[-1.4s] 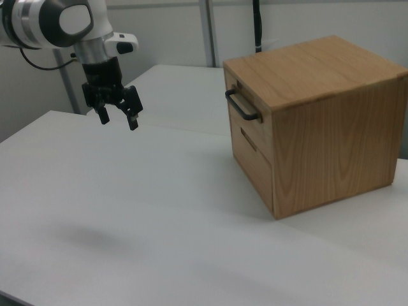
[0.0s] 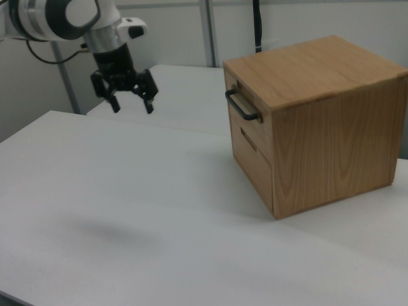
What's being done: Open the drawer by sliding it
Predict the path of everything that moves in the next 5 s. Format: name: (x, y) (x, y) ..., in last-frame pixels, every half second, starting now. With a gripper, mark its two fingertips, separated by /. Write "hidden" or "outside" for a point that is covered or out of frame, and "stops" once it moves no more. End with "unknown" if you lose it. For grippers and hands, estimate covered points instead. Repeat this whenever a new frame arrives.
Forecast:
wooden drawer with black handle: (280, 106) (280, 106) (280, 106) (280, 106) (280, 106) (280, 106) (276, 107) (268, 108) (257, 110) (240, 113) (223, 116)
gripper: (150, 113)/(120, 113) (198, 97)/(168, 106) (225, 85)/(198, 106) (236, 97)/(218, 116) (244, 102)/(232, 115) (243, 103)/(236, 112) (241, 106)/(238, 110) (238, 106)/(234, 110) (210, 111)/(206, 115) (187, 114)/(183, 118) (169, 116)/(165, 120)

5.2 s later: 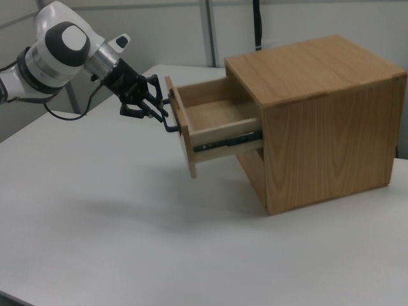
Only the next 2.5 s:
gripper: (168, 116)/(164, 120) (162, 91)/(142, 109) (142, 97)/(114, 109) (121, 121)/(94, 119) (134, 129)/(109, 124) (133, 130)/(107, 126)

